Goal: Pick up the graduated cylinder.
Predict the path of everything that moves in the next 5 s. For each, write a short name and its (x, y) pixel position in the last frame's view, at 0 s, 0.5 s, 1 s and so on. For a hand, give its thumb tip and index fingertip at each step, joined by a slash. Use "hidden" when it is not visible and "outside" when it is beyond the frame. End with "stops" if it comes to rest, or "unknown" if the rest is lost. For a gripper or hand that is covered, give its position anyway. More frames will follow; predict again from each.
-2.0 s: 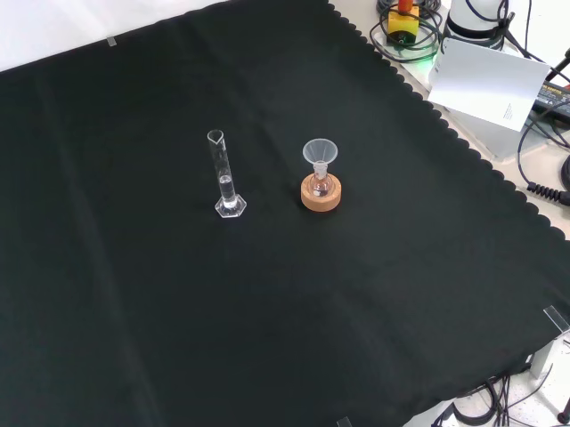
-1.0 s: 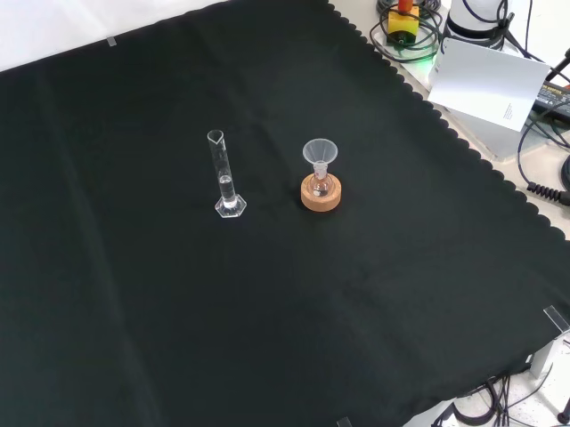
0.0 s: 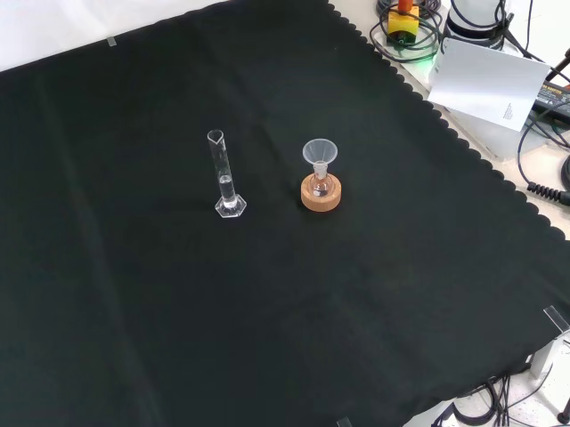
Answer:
five-fingered robot hand: outside outside outside (222, 68)/(159, 61) (238, 104)/(175, 98) (246, 126)/(184, 122) (247, 139)/(188, 136) (248, 150)/(191, 149) (248, 159)/(191, 159) (251, 166)/(194, 167) (249, 170)/(195, 171)

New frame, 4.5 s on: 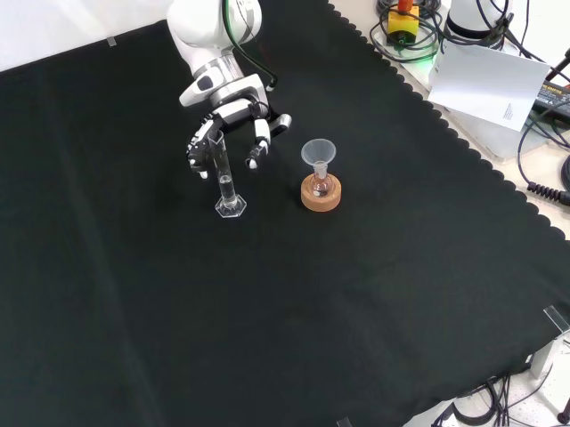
clear graduated cylinder: (224, 176) (224, 176) (224, 176) (224, 176) (224, 176) (225, 176) (226, 173) (227, 165) (228, 151) (228, 138) (238, 120)
five-fingered robot hand: (251, 166)/(194, 167) (249, 170)/(195, 171) (246, 173)/(196, 174) (244, 176)/(197, 177) (240, 177)/(199, 179) (237, 178)/(203, 179) (236, 177)/(209, 176) (238, 171)/(212, 168) (239, 159)/(213, 155) (241, 146)/(214, 141) (251, 129)/(225, 125)

